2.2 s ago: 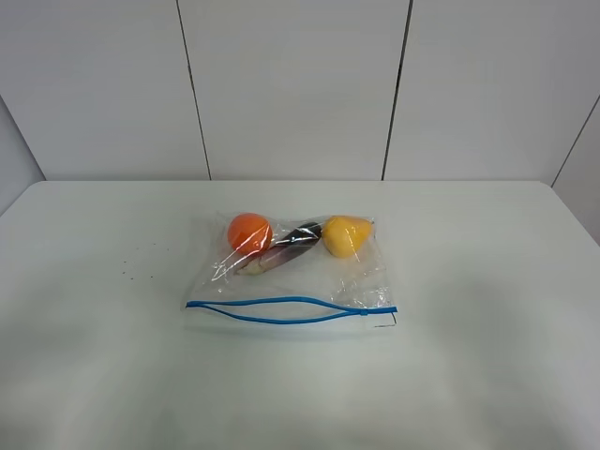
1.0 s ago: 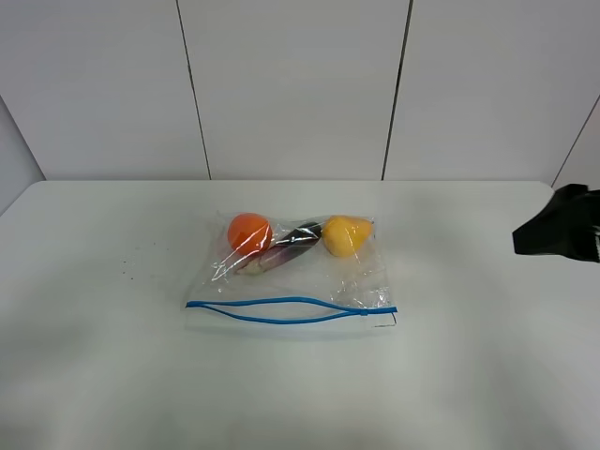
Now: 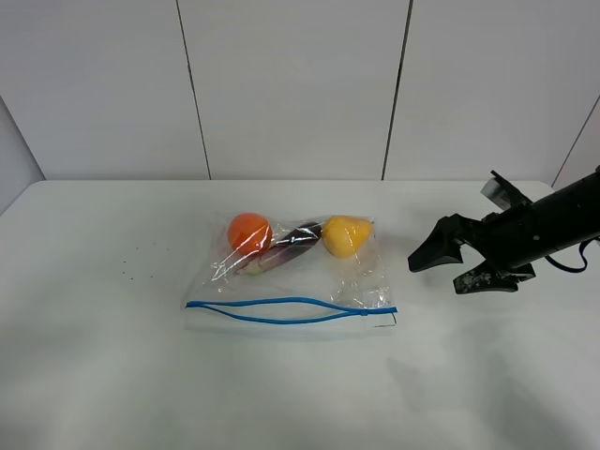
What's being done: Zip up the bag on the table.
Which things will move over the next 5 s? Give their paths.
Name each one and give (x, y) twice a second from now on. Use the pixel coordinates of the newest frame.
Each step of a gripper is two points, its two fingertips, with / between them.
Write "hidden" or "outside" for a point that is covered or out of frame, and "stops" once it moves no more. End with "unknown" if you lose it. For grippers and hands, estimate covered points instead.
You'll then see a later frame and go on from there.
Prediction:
clear zip bag with blue zipper, holding produce: (292, 268) (292, 268) (292, 268) (292, 268) (292, 267) (291, 267) (291, 266) (290, 264) (290, 253) (291, 233) (292, 224)
right gripper: (410, 266)/(456, 288) (388, 265)/(420, 287) (369, 277)/(396, 300) (369, 283)/(394, 300) (369, 289)/(392, 300) (370, 294)/(384, 301) (371, 295)/(377, 302) (368, 289)/(374, 297) (366, 268)/(370, 276) (366, 235)/(368, 244) (366, 224)/(368, 233)

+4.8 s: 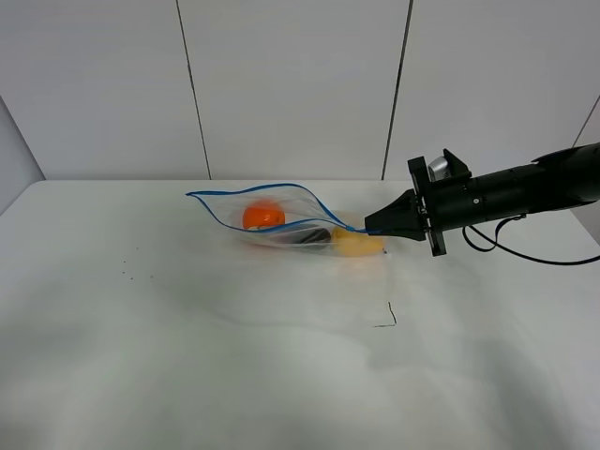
left gripper: outside outside outside outside outside (73, 105)/(27, 24) (147, 96)/(102, 11) (264, 161)/(229, 77) (362, 220)/(336, 138) (360, 247)/(336, 174) (359, 257)/(340, 190)

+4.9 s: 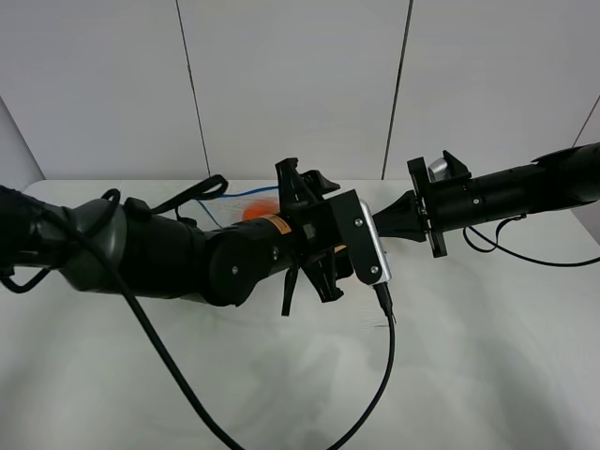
left gripper: (359, 256)/(338, 187) (360, 261)/(347, 206) (356, 246)/(350, 216) (353, 232)/(351, 225) (345, 225)/(344, 220) (331, 213)/(330, 208) (310, 204)/(309, 198) (271, 200)/(270, 194) (234, 197)/(233, 192) (205, 195)/(204, 190) (191, 194)/(189, 189)
right gripper: (366, 225)/(368, 234) (365, 223)/(368, 233) (365, 223)/(368, 233) (365, 222)/(368, 232) (364, 220)/(368, 229) stops

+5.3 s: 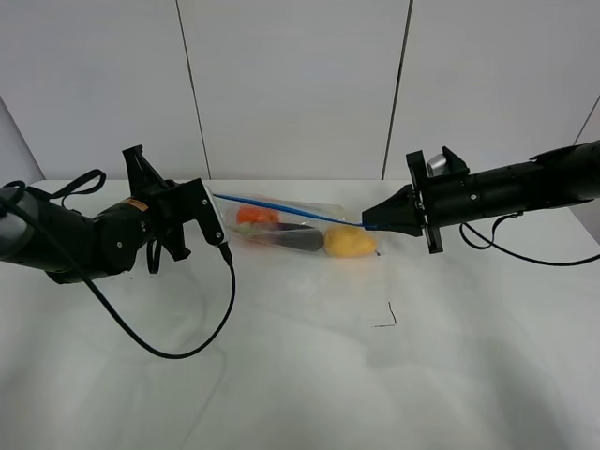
left gripper: (187, 194)/(186, 189) (187, 201)/(176, 182) (179, 212)/(158, 183) (160, 220)/(137, 192) (154, 218)/(133, 204) (146, 231)/(113, 229) (111, 238)/(61, 239) (93, 249)/(36, 250) (51, 288)/(10, 289) outside outside

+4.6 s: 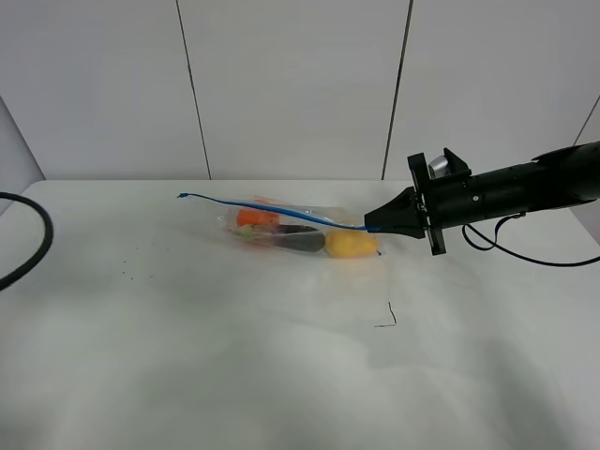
clear zip bag with blue zipper, holding produce: (293, 227) (293, 227) (293, 227) (293, 227) (293, 227) (289, 259) (286, 281) stops
right gripper: (365, 219)/(367, 229) (365, 219)/(367, 229) (365, 219)/(367, 229) (365, 219)/(367, 229) (365, 219)/(368, 230) (371, 217)/(396, 243) (423, 216)/(473, 230) (461, 223)/(522, 224) (499, 271)/(572, 267) (545, 357)/(598, 355) outside

